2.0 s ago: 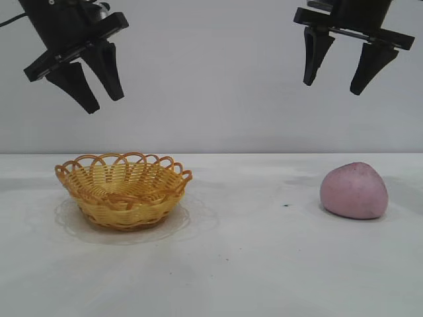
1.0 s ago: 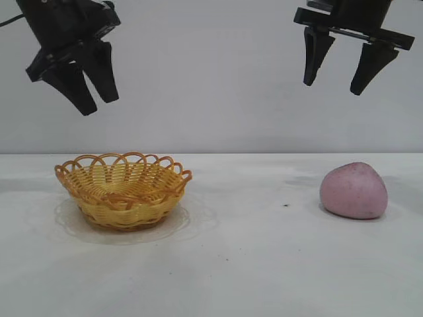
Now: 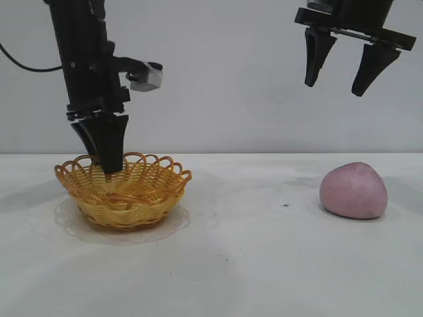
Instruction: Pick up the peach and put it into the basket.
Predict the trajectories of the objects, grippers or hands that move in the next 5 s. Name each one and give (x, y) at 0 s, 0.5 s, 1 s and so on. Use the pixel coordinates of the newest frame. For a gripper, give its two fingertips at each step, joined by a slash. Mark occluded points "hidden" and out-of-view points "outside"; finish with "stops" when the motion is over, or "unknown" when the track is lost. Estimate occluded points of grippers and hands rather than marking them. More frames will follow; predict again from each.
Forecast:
yellow wicker basket: (124, 191) (145, 184) (177, 154) (190, 169) (202, 183) stops
robot's left gripper: (112, 174)/(118, 176) (109, 179)/(109, 179) (136, 134)/(136, 134) (143, 176)/(143, 176) (146, 180)/(164, 169) (115, 165)/(150, 148) (11, 127)/(42, 127) outside outside stops

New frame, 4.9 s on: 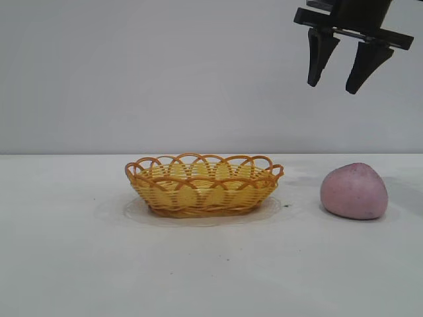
pink peach: (354, 192) (354, 192) (354, 192) (354, 192) (354, 192) (354, 192) (354, 192) (355, 194) (322, 122) (266, 109) (212, 154)
robot's right gripper: (312, 89)/(338, 95) (312, 89)/(338, 95) (313, 90)/(339, 95) (318, 93)/(344, 98) (322, 97)/(346, 103) (335, 144)/(364, 148) (341, 163)/(363, 165) (352, 193)/(358, 193) (323, 115)/(323, 115) (249, 91)/(249, 91) (202, 145)/(202, 145)

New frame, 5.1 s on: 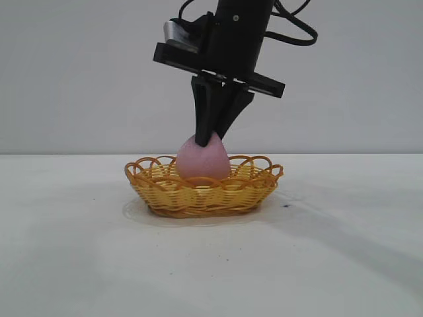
pink peach: (203, 161) (206, 176) stops
robot's right gripper: (202, 148)/(205, 149) (204, 153)/(227, 155) (287, 110)/(307, 111) (384, 107)/(406, 109) outside outside outside stops

